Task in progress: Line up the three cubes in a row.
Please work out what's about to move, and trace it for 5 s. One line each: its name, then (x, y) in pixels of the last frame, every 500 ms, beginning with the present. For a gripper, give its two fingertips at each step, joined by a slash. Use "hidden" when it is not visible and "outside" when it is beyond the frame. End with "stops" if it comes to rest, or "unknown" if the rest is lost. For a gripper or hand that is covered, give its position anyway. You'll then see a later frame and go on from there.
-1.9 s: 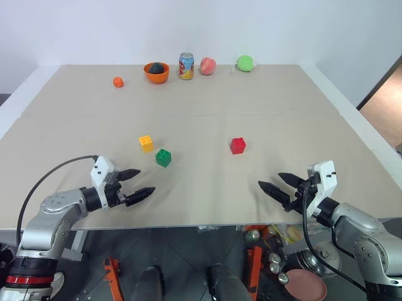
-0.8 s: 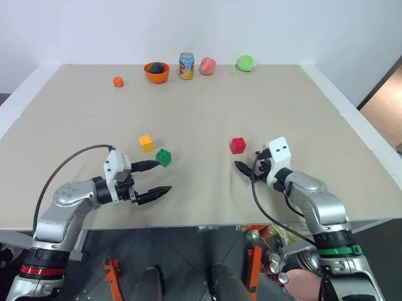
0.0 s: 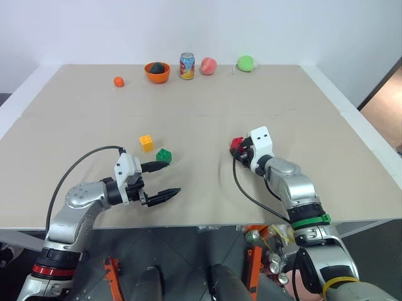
red cube: (237, 145) (233, 151) (222, 174) (226, 177) (232, 174) stops
green cube: (163, 157) (163, 157) (163, 157) (163, 157) (163, 157) (163, 157) (163, 157) (163, 157) (163, 157) (170, 157) (193, 161)
left gripper: (170, 164)/(181, 189) (163, 162)/(173, 189) (149, 165)/(159, 192) (144, 169)/(155, 196) (146, 168)/(158, 196) (146, 167)/(159, 194) (139, 164)/(153, 182) (144, 159)/(160, 174) (154, 153)/(169, 166) (164, 156)/(173, 164) (189, 158)/(195, 169)
right gripper: (244, 142)/(229, 149) (237, 151)/(226, 157) (226, 169)/(218, 183) (229, 171)/(223, 186) (235, 168)/(229, 183) (228, 159)/(228, 180) (229, 152)/(231, 178) (224, 129)/(211, 150) (221, 145)/(205, 164) (222, 147)/(206, 164) (237, 160)/(225, 181)

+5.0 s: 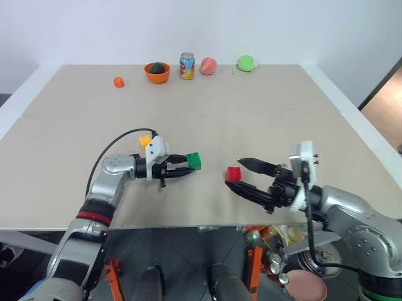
green cube: (193, 161) (206, 173) stops
left gripper: (189, 158)/(195, 169) (201, 168)/(205, 180) (203, 170)/(207, 182) (200, 166)/(202, 187) (179, 163)/(184, 183) (154, 155)/(164, 172) (128, 148)/(143, 161) (130, 144)/(145, 156) (137, 143)/(151, 155) (143, 142)/(156, 154) (146, 144)/(156, 152)
right gripper: (237, 160)/(225, 181) (269, 172)/(255, 190) (273, 172)/(258, 190) (272, 168)/(259, 186) (264, 164)/(251, 183) (251, 159)/(240, 181) (238, 155)/(229, 179) (239, 153)/(227, 176) (243, 148)/(228, 168) (247, 143)/(229, 160) (247, 143)/(230, 160)

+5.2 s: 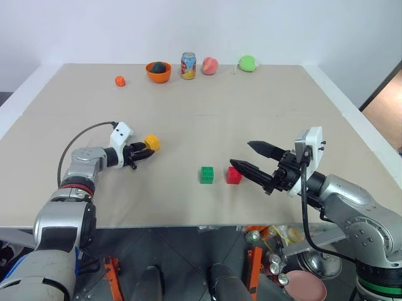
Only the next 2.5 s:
yellow cube: (152, 143) (172, 160) (176, 169) (176, 172) (175, 174) (172, 173)
left gripper: (148, 145)/(155, 150) (168, 158)/(172, 169) (172, 166)/(175, 178) (172, 169)/(175, 181) (170, 170)/(172, 185) (166, 170)/(165, 192)
right gripper: (247, 142)/(230, 160) (260, 149)/(243, 168) (275, 163)/(260, 181) (273, 160)/(259, 179) (274, 159)/(259, 177) (273, 154)/(258, 174)

